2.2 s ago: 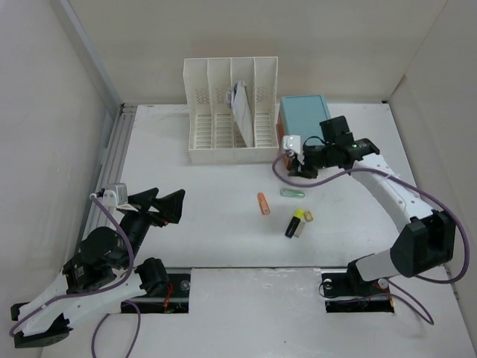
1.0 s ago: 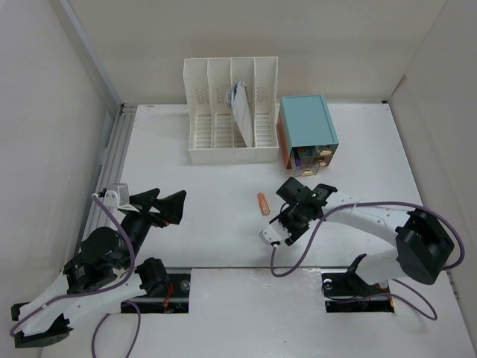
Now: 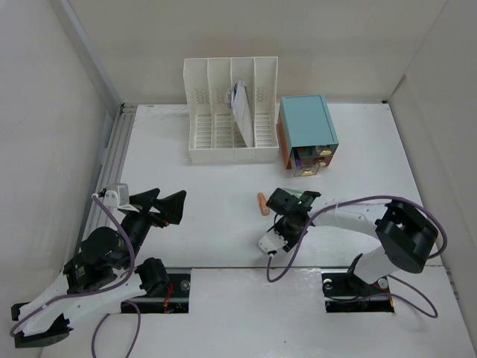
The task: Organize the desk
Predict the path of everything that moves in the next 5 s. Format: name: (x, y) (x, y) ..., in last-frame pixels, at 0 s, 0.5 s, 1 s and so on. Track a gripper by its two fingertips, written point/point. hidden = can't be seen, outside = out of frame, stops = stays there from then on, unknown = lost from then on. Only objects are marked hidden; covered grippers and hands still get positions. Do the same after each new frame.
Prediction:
clear drawer with gold handle: (304, 162) (304, 162) (304, 162) (304, 162) (304, 162) (304, 162) (304, 162) (301, 152) stops
robot's left gripper: (158, 188)/(184, 190) (158, 188)/(183, 190) (158, 188)/(184, 190) (158, 188)/(184, 190) (158, 188)/(184, 190) (158, 188)/(184, 190) (158, 188)/(184, 190) (158, 188)/(184, 190) (161, 188)/(186, 191) (236, 202)/(237, 202) (259, 192)/(280, 192)
robot's right gripper: (292, 236)/(285, 229) (280, 225)/(276, 220) (287, 155)/(288, 147) (290, 152)/(291, 146) (295, 160)/(296, 154) (299, 157)/(299, 151) (301, 171)/(301, 171) (298, 157)/(298, 157) (296, 168)/(297, 154) (300, 179)/(309, 159) (328, 158)/(333, 156)

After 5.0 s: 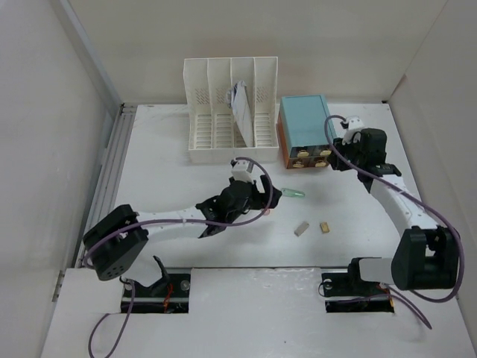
green translucent cutter: (292, 193) (292, 193) (292, 193) (292, 193) (292, 193) (292, 193) (293, 197) (301, 207) (306, 213) (306, 213) hidden
clear drawer with gold handle: (298, 161) (298, 161) (298, 161) (298, 161) (298, 161) (299, 163) (300, 170) (300, 175) stops
robot's left gripper: (260, 191)/(280, 192) (289, 178)/(298, 176) (299, 170)/(306, 165) (294, 172)/(302, 165) (294, 168)/(300, 163) (296, 167)/(299, 164) (300, 180)/(303, 177) (302, 193)/(312, 185) (312, 193)/(313, 192) (248, 159)/(278, 171) (209, 178)/(237, 194)
robot's right gripper: (328, 158)/(333, 157) (332, 156)/(340, 157) (335, 150)/(342, 151) (339, 148)/(346, 149) (339, 148)/(346, 148) (338, 148)/(346, 149) (338, 148)/(346, 149) (338, 149)/(345, 149) (337, 150)/(345, 148) (321, 194)/(321, 178) (305, 216)/(299, 207)

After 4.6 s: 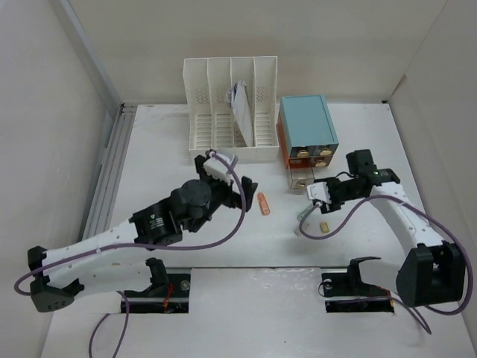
robot's left gripper: (227, 168)/(257, 183) (208, 177)/(236, 193) stops
robot's right gripper: (316, 206)/(313, 191) (303, 220)/(297, 212) (307, 218)/(302, 212) (295, 204)/(293, 197) (298, 167)/(299, 160) (293, 172)/(298, 157) (261, 191)/(261, 191) (258, 212)/(264, 198) (258, 209)/(266, 199) (256, 201)/(260, 197) (260, 194)/(263, 189)

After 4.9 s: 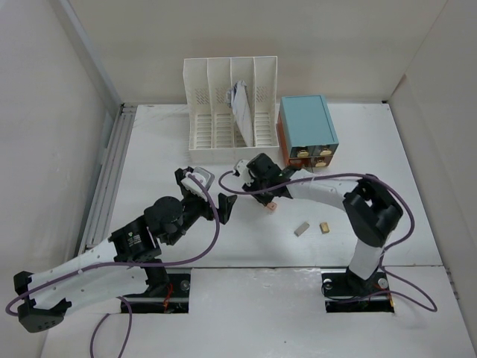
orange cutter: (266, 203) hidden hidden (298, 171) hidden hidden hidden hidden hidden hidden hidden
clear drawer with gold handle: (300, 175) (300, 175) (300, 175) (300, 175) (300, 175) (300, 172) hidden (298, 161) stops
robot's right gripper: (259, 199)/(262, 195) (282, 164)/(286, 160) (299, 163)/(302, 158) (297, 162)/(297, 162) (298, 185)/(298, 185) (301, 180)/(301, 180) (299, 163)/(299, 163) (311, 153)/(332, 138) (323, 174)/(334, 176) (312, 169)/(320, 172) (313, 162)/(321, 167)

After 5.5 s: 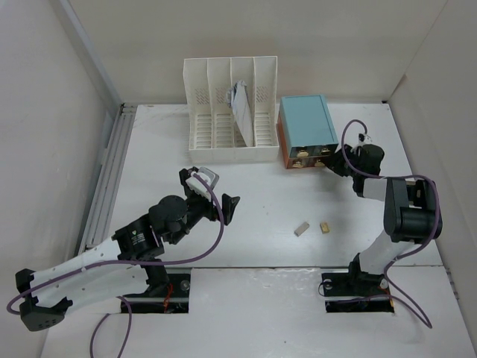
clear drawer with gold handle: (320, 160) (320, 160) (320, 161) (320, 162) (321, 167) (321, 168) (321, 168) (321, 168) (321, 168) (322, 169) (323, 174)
robot's right gripper: (322, 159)/(325, 161) (317, 159)/(324, 163) (315, 161)/(320, 165) (316, 167)/(322, 170) (309, 178)/(323, 182) (317, 168)/(328, 164) (329, 166)/(330, 162) (330, 179)/(330, 170) (324, 177)/(325, 167) (321, 176)/(322, 169) (321, 181)/(321, 177)

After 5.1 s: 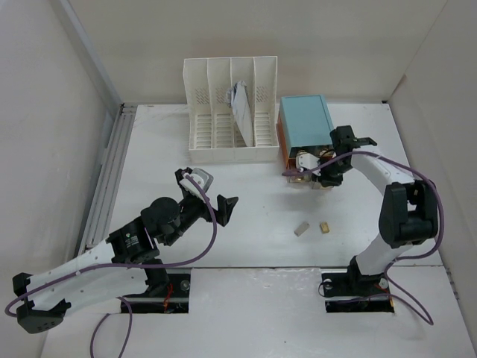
grey eraser: (301, 228) (301, 228) (301, 228) (301, 228) hidden hidden hidden hidden (254, 190) stops
robot's left gripper: (210, 179)/(237, 197) (209, 179)/(236, 197) (243, 196)/(244, 197) (284, 223)/(296, 230) (292, 228)/(307, 235) (298, 224)/(300, 225) (295, 208)/(298, 210) (261, 177)/(264, 177) (252, 189)/(255, 190) stops
robot's right gripper: (323, 186)/(323, 182) (326, 198)/(325, 179) (326, 181)/(333, 166) (333, 173)/(333, 173) (338, 168)/(338, 168) (339, 171)/(339, 171) (349, 183)/(352, 180) (344, 227)/(340, 210) (327, 229)/(320, 214) (326, 231)/(320, 216) (326, 232)/(319, 218)

